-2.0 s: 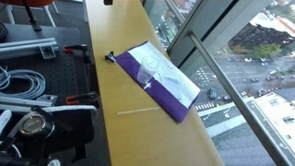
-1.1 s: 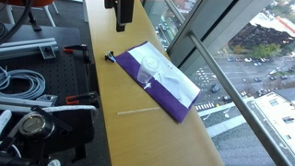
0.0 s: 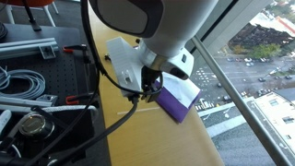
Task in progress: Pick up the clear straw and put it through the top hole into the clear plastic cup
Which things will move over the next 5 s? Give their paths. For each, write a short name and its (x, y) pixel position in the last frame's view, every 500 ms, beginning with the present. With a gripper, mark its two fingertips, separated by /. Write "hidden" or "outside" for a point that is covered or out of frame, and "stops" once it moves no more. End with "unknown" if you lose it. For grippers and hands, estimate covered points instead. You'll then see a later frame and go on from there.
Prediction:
clear straw: (139, 111) (139, 111) (139, 111) (139, 111) (139, 114) (136, 106) (124, 75) (115, 40) (128, 42) (137, 41) (135, 43)
gripper: (143, 98)/(135, 77) (145, 112)/(137, 93) (144, 120)/(137, 102) (144, 118)/(140, 106) (144, 114)/(143, 112) (141, 111)/(140, 109) (126, 78)/(125, 76) (123, 43)/(122, 40) (134, 49)/(134, 46) (138, 46)/(138, 43) (137, 49)/(138, 47)

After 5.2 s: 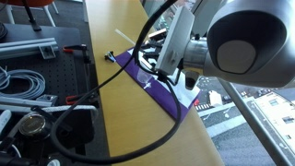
clear straw: (135, 44) (136, 48) (137, 49) (137, 49) (139, 47) (139, 48) (140, 52) (140, 55) (141, 58) (143, 60) (145, 61)
gripper: (137, 51)/(138, 49) (139, 54)/(140, 52) (136, 53)/(137, 51) (137, 56)/(138, 54) (139, 51)/(140, 49) (139, 53)/(140, 51) (138, 57)/(139, 55) (138, 58)/(139, 56) (140, 61)/(142, 59) (140, 62)/(142, 61) (141, 59)/(148, 50)

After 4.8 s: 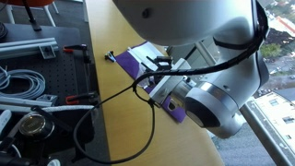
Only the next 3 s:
clear straw: (143, 61) (148, 62) (151, 61) stops
gripper: (141, 64)/(146, 59) (141, 52)/(152, 38) (143, 55)/(157, 38) (145, 54)/(158, 36) (151, 43)/(158, 19) (160, 50)/(157, 24) (168, 66)/(157, 43)

